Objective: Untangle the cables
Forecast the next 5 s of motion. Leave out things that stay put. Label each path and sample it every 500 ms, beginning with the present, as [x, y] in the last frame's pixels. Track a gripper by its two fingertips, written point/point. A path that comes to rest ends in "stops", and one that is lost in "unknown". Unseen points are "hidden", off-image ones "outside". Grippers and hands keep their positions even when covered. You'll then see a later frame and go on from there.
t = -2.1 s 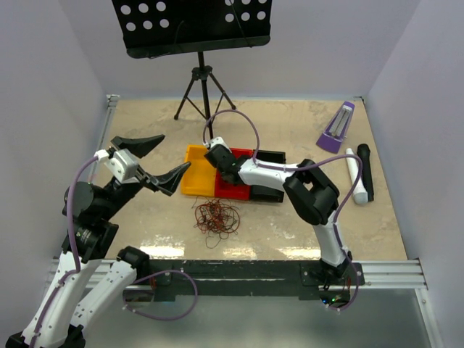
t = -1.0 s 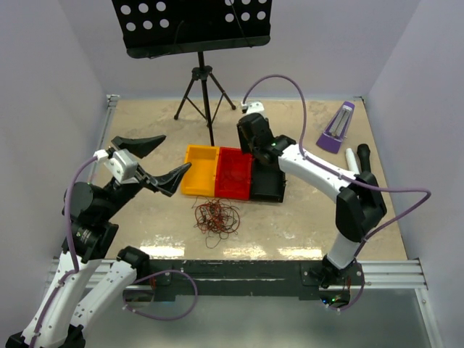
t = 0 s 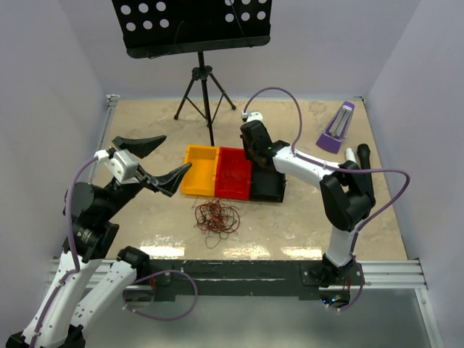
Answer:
robot's left gripper: [166, 136]/[190, 162] [166, 137]/[190, 162] [165, 137]/[190, 162] [166, 139]/[190, 163] [166, 139]/[190, 164] [166, 139]/[190, 163] [167, 138]/[191, 163] [167, 138]/[191, 163] [167, 139]/[191, 164] [166, 139]/[190, 164] [177, 149]/[198, 175]
robot's right gripper: [251, 151]/[252, 151] [249, 153]/[249, 153] [234, 162]/[234, 162] [228, 160]/[240, 157] [250, 147]/[260, 147] [251, 151]/[258, 151] [252, 153]/[255, 153] [251, 155]/[251, 155] [238, 161]/[238, 161] [228, 172]/[228, 172] [224, 168]/[230, 167]

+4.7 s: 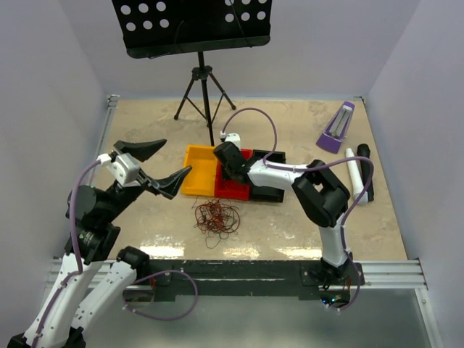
robot's left gripper: [166, 140]/[190, 165] [193, 168]/[207, 193] [209, 184]/[215, 210] [207, 180]/[214, 206] [206, 179]/[214, 205] [206, 178]/[214, 205] [205, 179]/[213, 205] [216, 177]/[220, 204] [223, 187]/[221, 217] [223, 189]/[223, 189] [218, 174]/[218, 174]
robot's right gripper: [227, 171]/[227, 171] [219, 154]/[229, 153] [226, 196]/[234, 194] [214, 207]/[221, 204] [217, 203]/[224, 200] [218, 208]/[222, 207] [217, 200]/[217, 200] [225, 188]/[225, 188] [221, 168]/[221, 168] [216, 182]/[227, 173] [231, 202]/[242, 192]

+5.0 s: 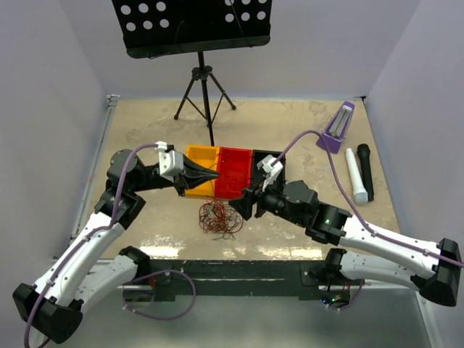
thin black cable: [218, 212] [216, 206] [211, 196] [192, 176] [177, 162] [166, 164] [157, 170] [158, 161] [138, 177] [131, 178] [130, 173]
robot's left gripper: [218, 174]/[218, 174] [217, 169]/[217, 169] [212, 161]/[212, 161] [178, 124]/[178, 124] [152, 106]/[152, 106] [121, 94]/[121, 94] [129, 102]/[129, 102] [118, 101]/[118, 101] [39, 91]/[39, 91] [7, 87]/[7, 88] [56, 85]/[56, 85]
robot's right gripper: [229, 202]/[240, 192] [205, 200]/[215, 189] [200, 202]/[208, 195] [210, 216]/[218, 210] [213, 217]/[224, 208] [217, 213]/[228, 204] [195, 204]/[206, 190] [194, 210]/[196, 208] [213, 220]/[213, 220] [217, 218]/[220, 216] [194, 200]/[202, 189]

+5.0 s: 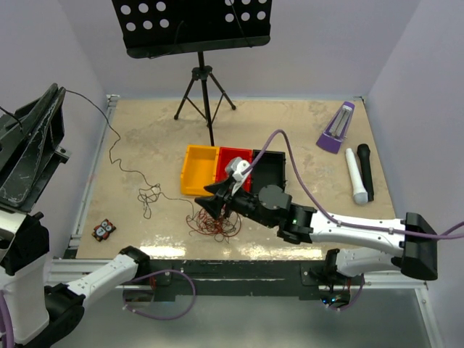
thin black cable: [130, 173] [132, 177] [134, 172] [131, 179] [132, 174] [135, 171] [171, 164] [196, 171] [221, 145] [214, 148] [195, 155]
robot's left gripper: [56, 84]/[56, 84] [62, 86]/[62, 87] [69, 90]/[69, 90] [70, 93]/[70, 93] [73, 93]/[73, 93] [79, 94]/[79, 94] [120, 94]/[163, 134] [168, 137]/[192, 171] [215, 180]/[215, 211] [225, 205]/[225, 205] [221, 166]/[221, 166]
robot's right gripper: [195, 199]/[203, 188] [174, 206]/[182, 193] [174, 206]/[181, 193] [168, 198]/[176, 180] [148, 193]/[160, 163] [134, 173]/[134, 172] [173, 149]/[173, 149] [210, 127]/[210, 127] [227, 100]/[227, 100] [205, 112]/[205, 112] [199, 153]/[222, 134]

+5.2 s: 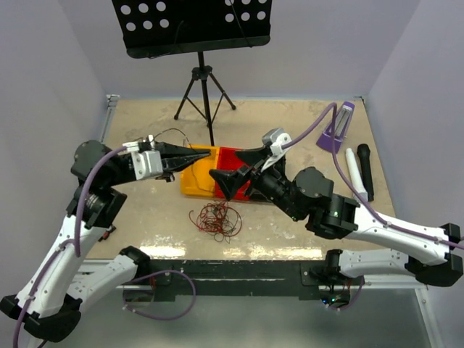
thin black cable: [185, 158] [185, 165] [186, 188] [188, 162] [191, 161] [224, 125] [249, 100] [266, 108] [265, 116] [263, 124] [254, 136]
robot's left gripper: [210, 151]/[210, 151] [202, 146]/[202, 147] [208, 147]/[208, 147] [208, 156]/[208, 156] [198, 129]/[206, 172] [202, 155]/[208, 192] [208, 188]/[201, 223] [193, 175]/[197, 214] [192, 160]/[201, 198] [191, 158]/[201, 196] [191, 144]/[205, 181]
robot's right gripper: [210, 170]/[233, 152] [205, 186]/[225, 166] [183, 188]/[200, 163] [184, 158]/[206, 138] [198, 143]/[198, 143] [264, 102]/[264, 102] [273, 97]/[273, 97] [278, 96]/[278, 96] [283, 101]/[283, 101] [282, 106]/[282, 106] [260, 120]/[260, 120]

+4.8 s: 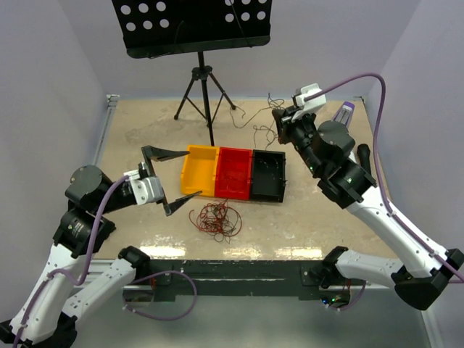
thin black cable: [262, 128] [244, 145] [242, 156] [234, 167] [230, 165] [235, 170] [242, 171] [246, 169] [246, 171] [245, 173] [243, 176]
robot's left gripper: [190, 153]/[202, 189] [207, 146]/[214, 185] [224, 160]/[224, 160] [205, 132]/[205, 132] [175, 123]/[176, 123] [198, 132]/[210, 171] [194, 140]/[205, 179] [193, 144]/[204, 183] stops
robot's right gripper: [274, 110]/[274, 110] [248, 135]/[248, 135] [238, 143]/[238, 143] [232, 164]/[242, 151] [239, 153]/[239, 153] [257, 127]/[257, 127] [273, 129]/[273, 129] [289, 124]/[289, 124] [292, 136]/[292, 136] [295, 144]/[295, 144] [284, 155]/[284, 155]

